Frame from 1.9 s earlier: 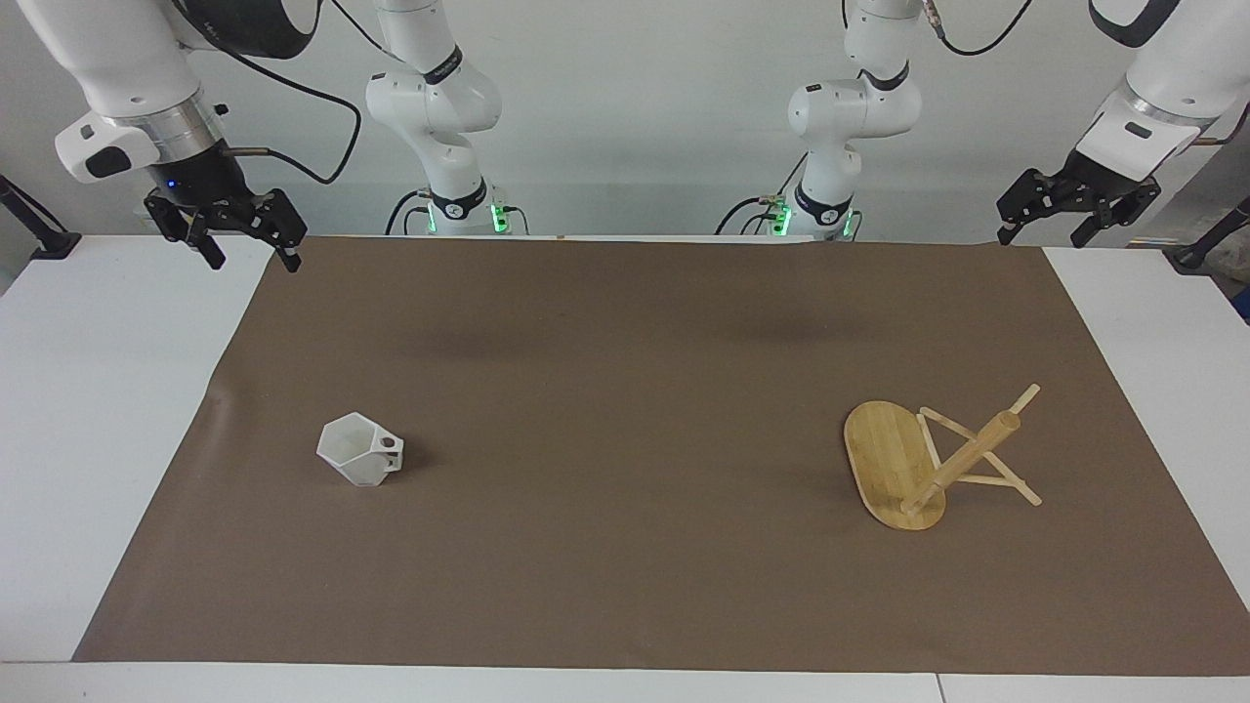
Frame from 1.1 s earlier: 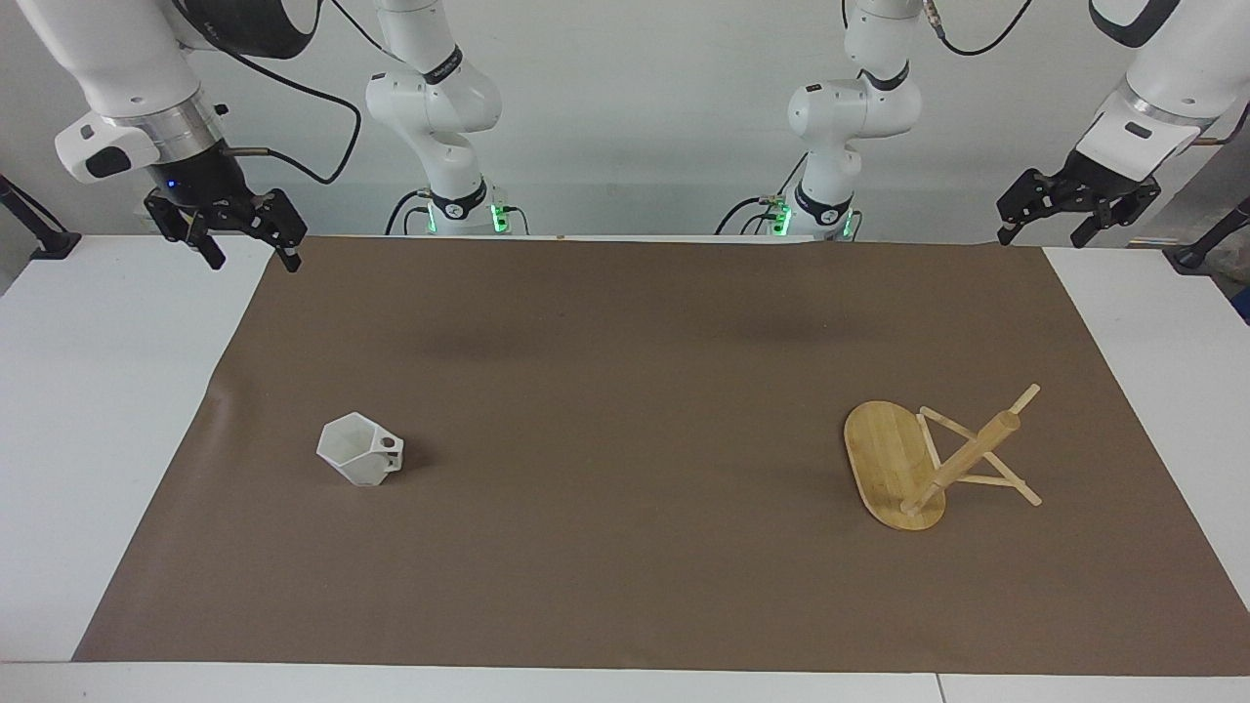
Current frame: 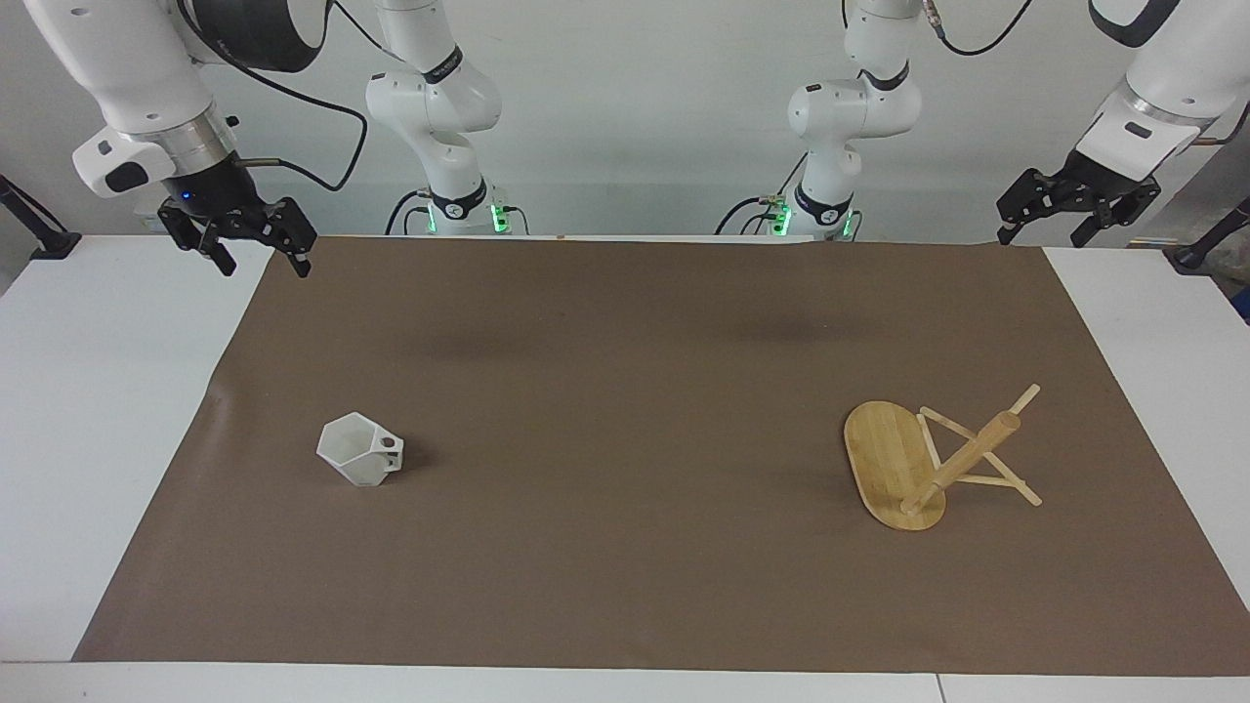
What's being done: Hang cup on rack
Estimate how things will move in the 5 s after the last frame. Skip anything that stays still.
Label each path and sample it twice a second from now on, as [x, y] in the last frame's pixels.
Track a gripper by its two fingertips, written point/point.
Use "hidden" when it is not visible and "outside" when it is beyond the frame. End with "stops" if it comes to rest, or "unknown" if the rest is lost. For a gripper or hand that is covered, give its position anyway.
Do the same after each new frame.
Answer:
white hexagonal cup: [359, 449] [359, 449] [359, 449] [359, 449] [359, 449] [359, 449] [363, 447] [364, 416] [357, 361] [333, 289] [371, 255]
robot's left gripper: [1008, 238]/[1077, 239] [1008, 238]/[1077, 239] [1008, 238]/[1076, 239] [1008, 238]/[1076, 239] [1008, 238]/[1076, 239] [1008, 238]/[1076, 239] [1008, 238]/[1076, 239] [1007, 238]/[1076, 239] [1006, 237]/[1075, 239] [1001, 243]/[1071, 265] [983, 236]/[1043, 280]
robot's right gripper: [233, 272]/[303, 273] [260, 326]/[325, 327] [280, 404]/[342, 405] [282, 439]/[344, 438] [291, 446]/[351, 446] [306, 451]/[342, 451] [332, 450]/[334, 450] [338, 436]/[340, 436] [322, 369]/[324, 369] [296, 289]/[299, 289] [330, 261]/[332, 260]

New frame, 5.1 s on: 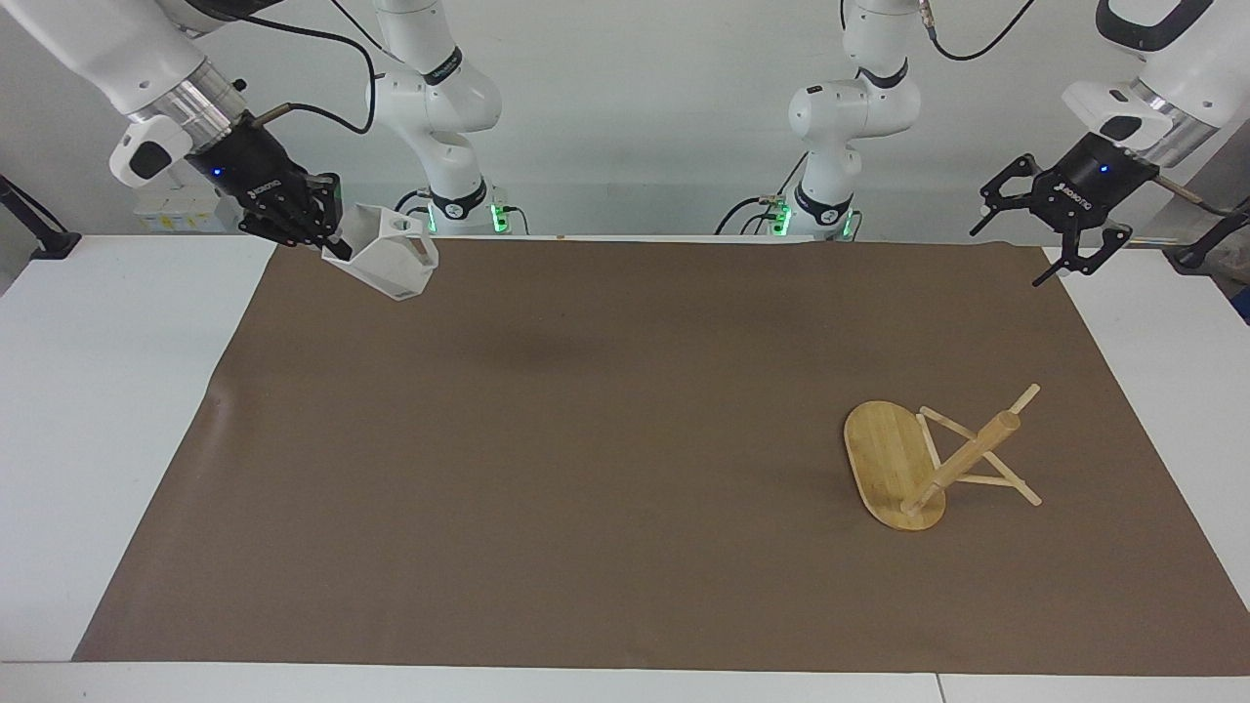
white hexagonal cup: [381, 250] [532, 243] [638, 253] [675, 260] [716, 264] [734, 256] [748, 258] stops
robot's left gripper: [978, 234]/[1036, 279] [945, 222]/[988, 275] [897, 205]/[931, 261] [844, 232]/[875, 281] [810, 244]/[839, 292] [767, 262]/[794, 310] [755, 261]/[782, 313] [751, 260]/[773, 307] stops
robot's right gripper: [345, 259]/[347, 258] [507, 245]/[509, 244] [603, 268]/[606, 267] [643, 274]/[645, 273] [679, 276]/[681, 275] [699, 268]/[700, 267] [712, 270]/[714, 269] [715, 269]/[717, 268] [714, 270]/[716, 269] [710, 271]/[725, 264] [696, 272]/[733, 257]

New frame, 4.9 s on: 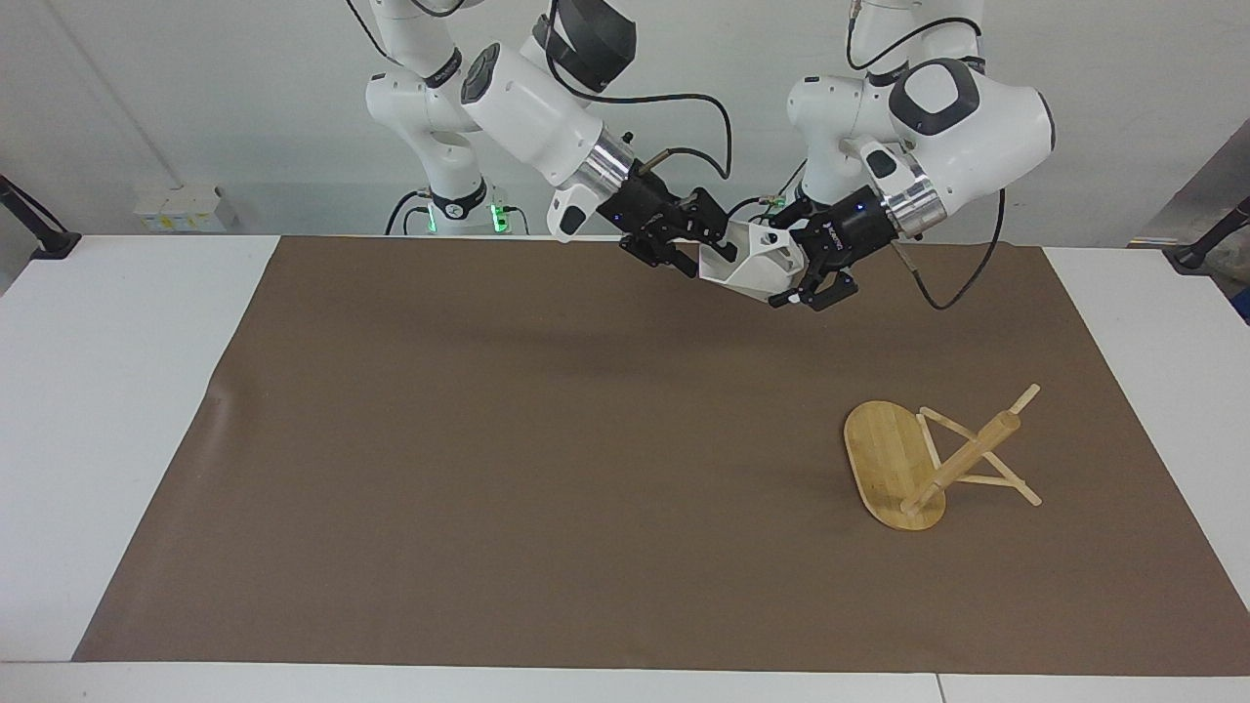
white hexagonal cup: [752, 260] [752, 260] [754, 262] [778, 287] [804, 342] [822, 377] [841, 396] [855, 412] [871, 420] [890, 424] [906, 430]
robot's left gripper: [752, 264]/[771, 305] [752, 264]/[771, 305] [754, 265]/[774, 307] [776, 286]/[802, 326] [798, 329]/[835, 363] [807, 358]/[849, 388] [823, 373]/[869, 399] [830, 390]/[877, 412] [841, 398]/[888, 417] [856, 402]/[903, 419] [867, 409]/[912, 423]
robot's right gripper: [697, 272]/[733, 258] [669, 285]/[721, 263] [624, 310]/[675, 293] [442, 320]/[500, 315] [311, 291]/[371, 286] [246, 273]/[310, 285] [253, 283]/[317, 295] [297, 298]/[359, 308] [326, 290]/[386, 297] stops

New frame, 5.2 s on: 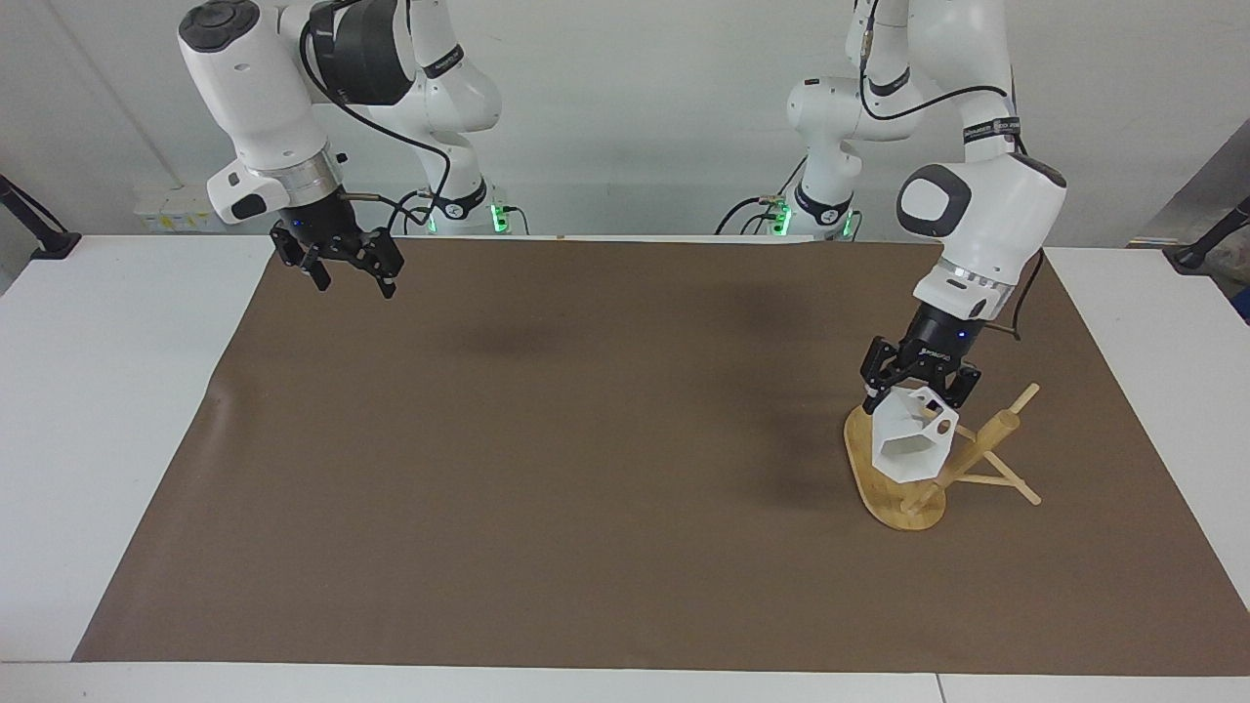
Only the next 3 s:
white hexagonal cup: [912, 434] [926, 435] [931, 451] stops
robot's left gripper: [872, 413]/[916, 425] [884, 416]/[925, 423] [879, 409]/[930, 417] [906, 375]/[968, 386] [925, 304]/[991, 316] [964, 270]/[1036, 281] [961, 273]/[1032, 284]

